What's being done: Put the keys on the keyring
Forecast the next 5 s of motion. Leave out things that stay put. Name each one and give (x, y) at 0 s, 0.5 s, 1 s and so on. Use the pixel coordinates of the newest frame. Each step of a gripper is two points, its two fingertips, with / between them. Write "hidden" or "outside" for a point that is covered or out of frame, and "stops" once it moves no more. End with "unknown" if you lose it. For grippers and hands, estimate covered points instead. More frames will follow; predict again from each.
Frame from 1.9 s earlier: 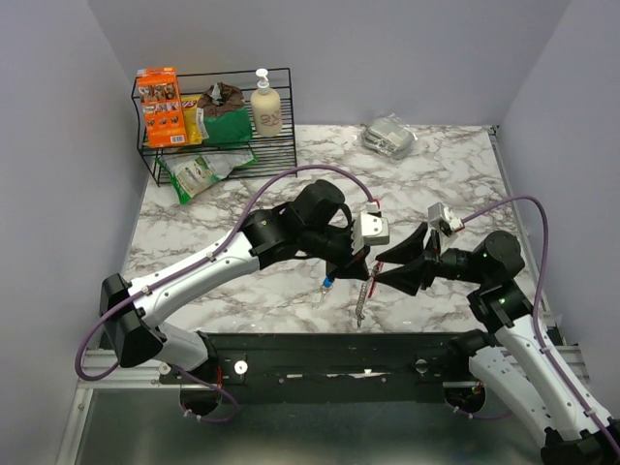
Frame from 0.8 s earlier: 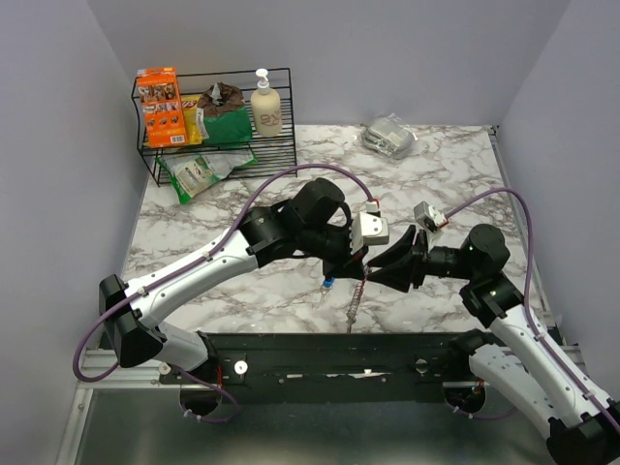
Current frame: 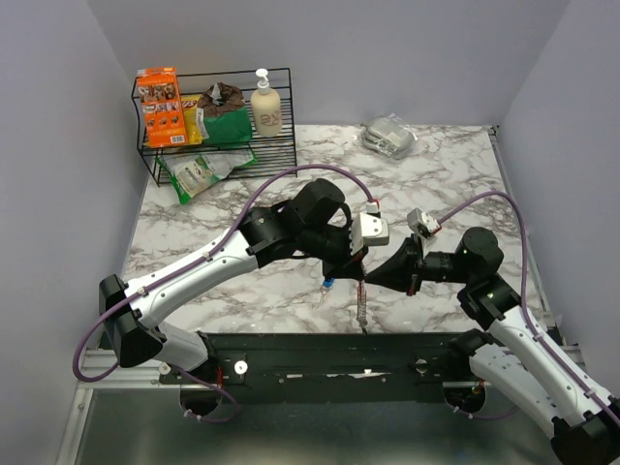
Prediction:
metal keyring holder with red handle and black tags: (361, 297) (361, 291) (364, 285) (366, 296) (369, 301) (372, 300) (375, 299) (378, 298) (377, 294) (376, 290) (377, 289)
robot's left gripper: (365, 278)/(365, 278) (355, 244)/(363, 267) (346, 240)/(352, 264) (361, 261)/(357, 283) (366, 274)/(363, 286) (368, 274)/(366, 285) (373, 279)/(372, 285) (374, 280)/(374, 282) (377, 272)/(377, 272) stops
robot's right gripper: (366, 276)/(366, 276) (365, 271)/(365, 271) (373, 265)/(373, 265) (376, 278)/(376, 278) (376, 285)/(376, 285) (377, 280)/(377, 280) (378, 277)/(378, 277) (379, 276)/(379, 276) (380, 273)/(380, 273) stops

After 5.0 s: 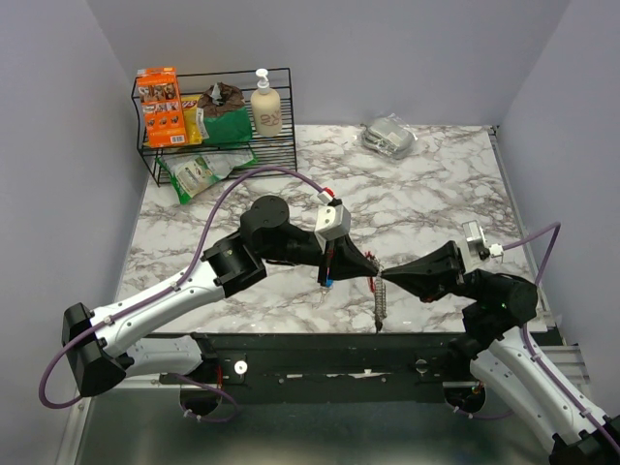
metal keyring holder with red handle and black tags: (377, 289) (373, 289) (368, 298) (367, 302) (367, 301) (371, 302) (373, 302) (373, 301) (371, 296) (364, 291) (357, 297)
robot's left gripper: (378, 272)/(378, 272) (368, 247)/(371, 276) (358, 243)/(364, 255) (356, 262)/(357, 270) (358, 262)/(358, 267) (369, 270)/(370, 273) (372, 274)/(372, 276) (372, 277)/(372, 278) (375, 272)/(375, 272) (367, 263)/(367, 263) (361, 276)/(361, 276)
robot's right gripper: (382, 270)/(382, 270) (382, 271)/(382, 271) (378, 283)/(378, 283) (378, 286)/(378, 286) (378, 286)/(378, 286) (378, 286)/(378, 286) (379, 285)/(379, 285) (379, 285)/(379, 285) (378, 284)/(378, 284) (376, 286)/(374, 273) (376, 275)/(378, 247)

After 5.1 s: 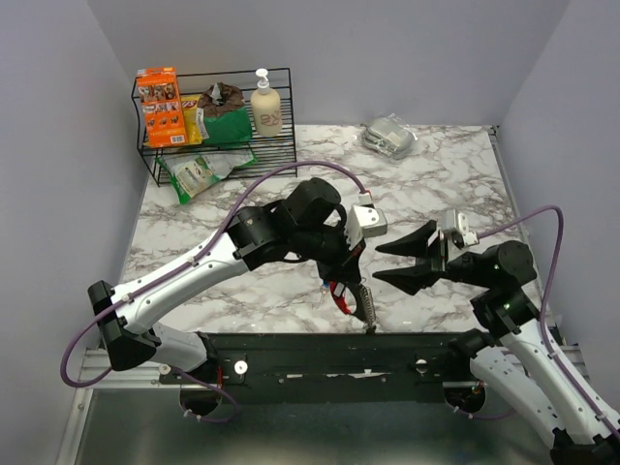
metal keyring holder with red handle and black tags: (356, 298) (354, 292) (358, 298) (362, 297) (362, 290) (374, 287) (378, 289) (375, 286) (382, 281) (379, 285) (371, 289)
robot's left gripper: (361, 279)/(361, 279) (362, 282)/(362, 282) (363, 282)/(363, 282) (367, 283)/(367, 283) (367, 264)/(371, 277) (357, 240)/(365, 264) (373, 253)/(372, 276) (377, 260)/(377, 272) (384, 267)/(384, 274) (384, 266)/(384, 266) (374, 260)/(374, 260)
robot's right gripper: (373, 271)/(375, 247) (368, 276)/(367, 264) (368, 283)/(367, 276) (366, 282)/(366, 282) (369, 276)/(369, 276) (377, 265)/(377, 265) (385, 264)/(385, 264) (387, 262)/(387, 262) (385, 260)/(385, 260) (385, 260)/(385, 260) (386, 274)/(389, 234)

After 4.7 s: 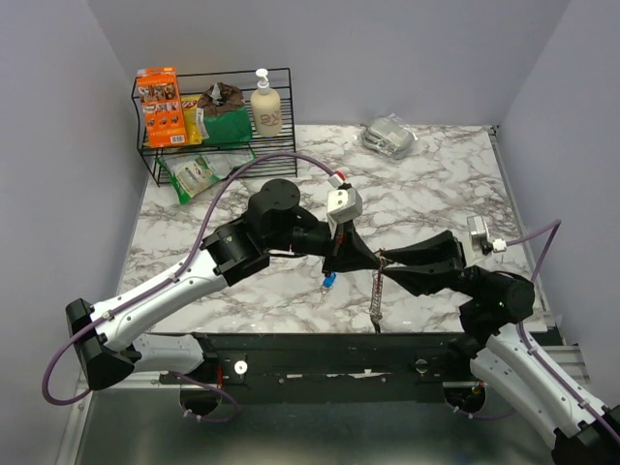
metal keyring holder with red handle and black tags: (378, 287) (366, 290) (358, 292) (357, 289) (357, 289) (357, 293) (361, 289) (365, 285) (379, 279) (381, 276) (374, 280)
robot's left gripper: (381, 264)/(381, 264) (369, 266)/(369, 266) (354, 274)/(354, 274) (354, 277)/(354, 277) (358, 276)/(358, 276) (359, 277)/(359, 277) (346, 234)/(358, 269) (323, 211)/(340, 239) (326, 219)/(341, 241) (318, 218)/(339, 231) (309, 244)/(331, 253)
robot's right gripper: (383, 267)/(382, 250) (383, 268)/(390, 228) (371, 272)/(373, 245) (365, 274)/(364, 259) (363, 275)/(363, 268) (363, 272)/(363, 272) (366, 275)/(366, 275) (374, 271)/(374, 271) (399, 261)/(399, 261) (392, 258)/(392, 258) (379, 262)/(379, 262)

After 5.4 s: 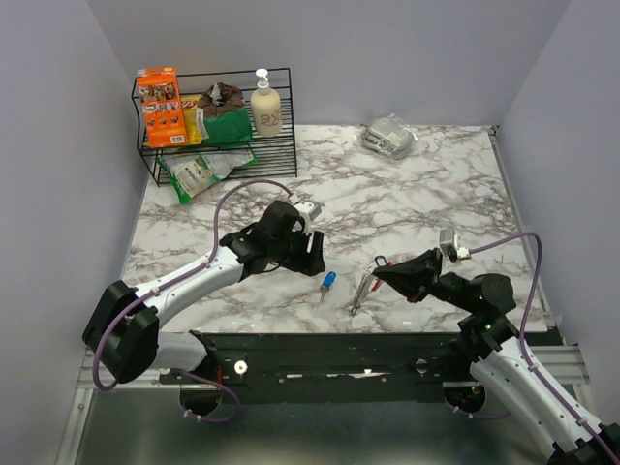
metal keyring holder with red handle and black tags: (367, 285) (365, 286) (362, 287) (359, 289) (357, 299) stops
robot's left gripper: (306, 260)/(325, 267) (325, 242)/(337, 257) (323, 244)/(337, 255) (311, 265)/(324, 270) (315, 277)/(328, 282) (327, 277)/(341, 282) (324, 278)/(335, 283) (326, 282)/(332, 284) (324, 280)/(330, 282) (326, 276)/(337, 281) (330, 281)/(335, 283)
robot's right gripper: (374, 268)/(374, 268) (366, 279)/(366, 279) (368, 279)/(368, 279) (368, 278)/(368, 278) (368, 281)/(368, 281) stops

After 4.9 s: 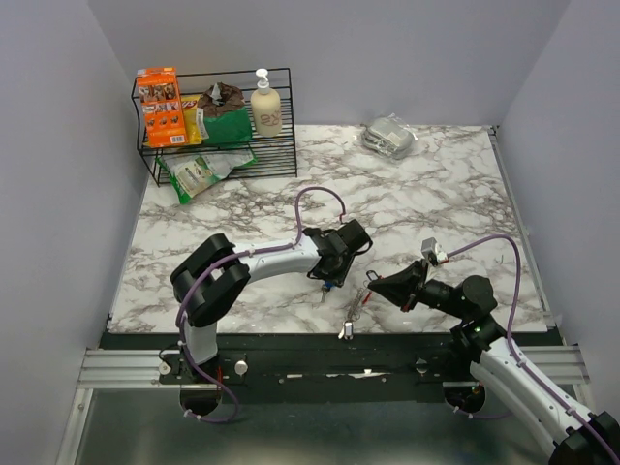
key with blue tag: (328, 287) (327, 289) (324, 292) (321, 292) (321, 292) (320, 293) (320, 294) (321, 288) (326, 276) (331, 274) (337, 275)
robot's left gripper: (328, 279)/(336, 283) (333, 282)/(333, 282) (325, 282)/(325, 282) (319, 272)/(319, 272) (323, 278)/(329, 281) (321, 283)/(329, 286) (325, 286)/(325, 286) (328, 282)/(328, 282) (332, 263)/(332, 263) (337, 266)/(337, 266) (344, 267)/(344, 267)

